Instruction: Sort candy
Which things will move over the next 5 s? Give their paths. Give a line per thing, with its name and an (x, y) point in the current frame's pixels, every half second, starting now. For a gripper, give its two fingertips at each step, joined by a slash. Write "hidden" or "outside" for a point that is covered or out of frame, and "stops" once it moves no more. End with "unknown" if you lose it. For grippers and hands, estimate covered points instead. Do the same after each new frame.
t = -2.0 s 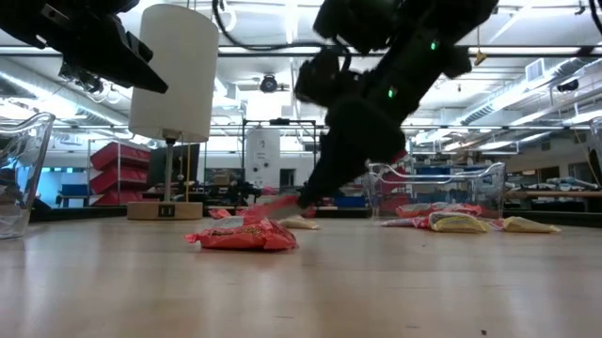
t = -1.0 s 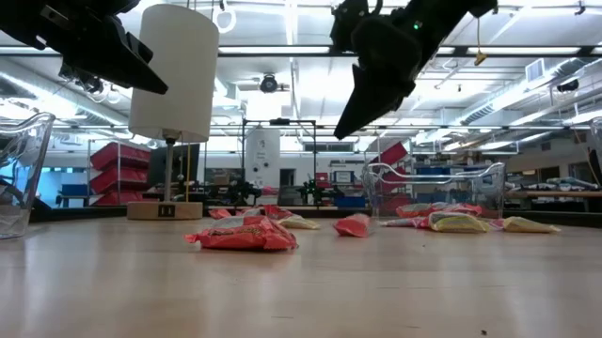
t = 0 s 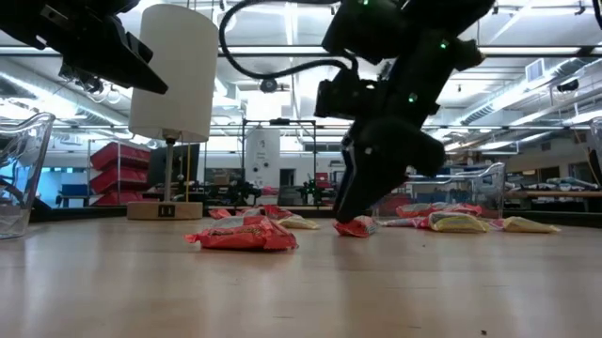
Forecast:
red Reese's candy packet: (356, 226) (357, 226) (366, 223) (376, 203) (400, 137) (413, 126) (413, 153) (408, 193) (405, 209) stops
robot's right gripper: (341, 221)/(337, 214) (344, 241)/(341, 233) (346, 240)/(346, 239) (343, 199)/(343, 199) (375, 132)/(375, 132) (396, 120)/(396, 120) (396, 152)/(396, 152) (390, 177)/(391, 178) (385, 164)/(386, 164) (376, 111)/(377, 112) (379, 85)/(379, 87)

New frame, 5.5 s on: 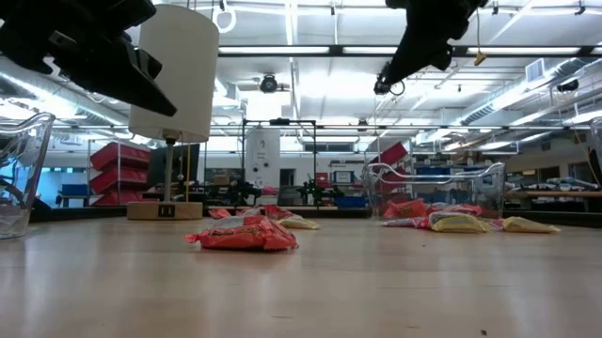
red Reese's candy packet: (244, 235) (244, 235) (244, 235) (244, 235) (244, 235) (244, 235) (246, 234) (249, 234) (251, 233) (250, 232) (268, 194)
robot's left gripper: (173, 112)/(173, 112) (179, 102)/(179, 102) (187, 95)/(187, 95) (187, 95)/(187, 95) (177, 89)/(177, 89) (195, 106)/(195, 106) (222, 140)/(222, 140) (235, 168)/(235, 168) (236, 187)/(236, 187) (231, 205)/(231, 205) (262, 149)/(262, 149)
robot's right gripper: (390, 77)/(391, 80) (401, 87)/(400, 90) (436, 141)/(435, 142) (380, 108)/(379, 111) (324, 136)/(323, 140) (285, 172)/(281, 171) (268, 172)/(267, 163) (266, 243)/(268, 224) (272, 251)/(275, 234) (273, 243)/(274, 239) (290, 189)/(290, 189)

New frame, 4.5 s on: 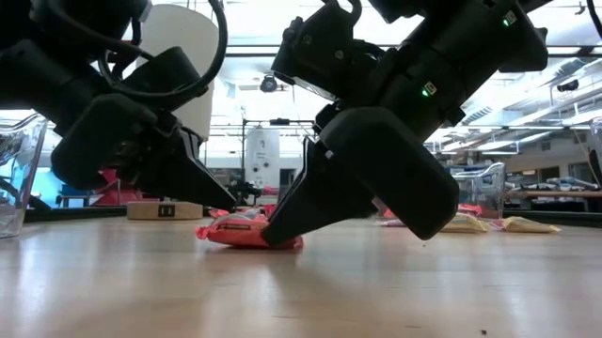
red Reese's candy packet: (250, 232) (268, 194) (304, 130) (345, 59) (385, 57) (394, 51) (400, 99) (404, 148) (404, 188) (404, 196) (404, 204)
robot's left gripper: (231, 205)/(231, 205) (262, 149)/(262, 149) (279, 71)/(279, 71) (294, 9)/(294, 9) outside outside outside outside (192, 20)/(192, 20) stops
robot's right gripper: (273, 243)/(274, 239) (290, 189)/(290, 189) (336, 103)/(336, 103) (363, 45)/(363, 45) (410, 33)/(410, 33) (406, 34)/(406, 34) (405, 86)/(405, 86) (407, 148)/(407, 148) (407, 188)/(407, 188) (402, 187)/(402, 187) (405, 188)/(409, 190)

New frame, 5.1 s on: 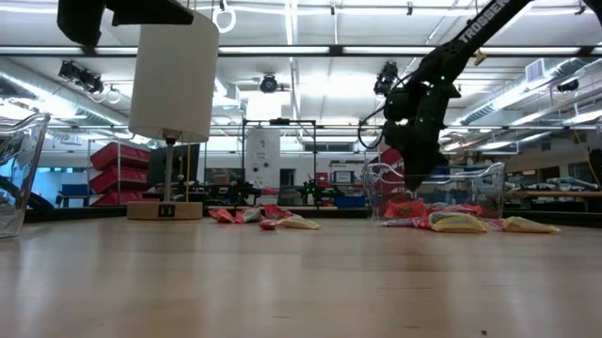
robot's left gripper: (192, 18)/(192, 18) (209, 34)/(209, 34) (242, 96)/(242, 96) (233, 133)/(233, 133) (232, 107)/(232, 107) (202, 84)/(202, 84) (180, 73)/(180, 73) (168, 58)/(168, 58) stops
robot's right gripper: (405, 186)/(409, 188) (408, 146)/(408, 146) (396, 84)/(396, 84) (385, 63)/(385, 63) (345, 63)/(345, 63) (290, 79)/(290, 79) (249, 103)/(249, 103) (224, 146)/(224, 146) (214, 174)/(217, 173) (212, 192)/(223, 188) (213, 195)/(224, 191)

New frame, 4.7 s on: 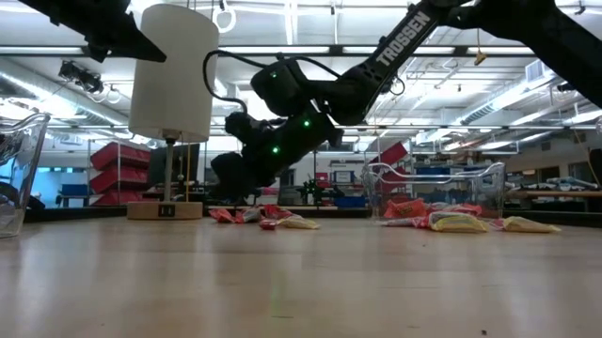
robot's left gripper: (167, 61)/(167, 61) (166, 63)/(167, 63) (166, 63)/(166, 63) (166, 63)/(166, 63) (167, 64)/(167, 64) (169, 69)/(169, 69) (169, 72)/(169, 72) (169, 72)/(169, 72) stops
robot's right gripper: (213, 195)/(225, 191) (214, 199)/(226, 195) (206, 184)/(219, 182) (208, 184)/(224, 186) (206, 206)/(221, 206) (217, 216)/(230, 213) (226, 219)/(227, 219) (219, 200)/(219, 200) (214, 187)/(217, 186) (216, 212)/(231, 206) (221, 217)/(227, 215)

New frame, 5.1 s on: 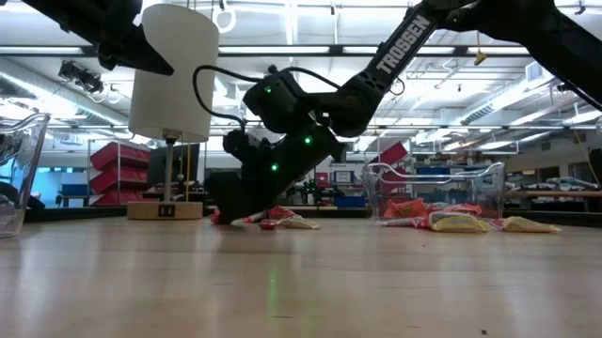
red Reese's candy packet: (222, 217) (222, 212) (241, 200) (232, 212) (227, 219) (224, 219) (222, 218) (222, 214) (223, 205) (252, 181) (299, 148)
robot's right gripper: (220, 222)/(223, 221) (218, 203)/(218, 203) (235, 155)/(235, 155) (234, 179)/(235, 179) (219, 214)/(221, 207) (232, 222)/(236, 214) (223, 235)/(226, 230) (226, 224)/(228, 220) (227, 223)/(230, 220) (240, 176)/(242, 175) (290, 123)/(290, 125)

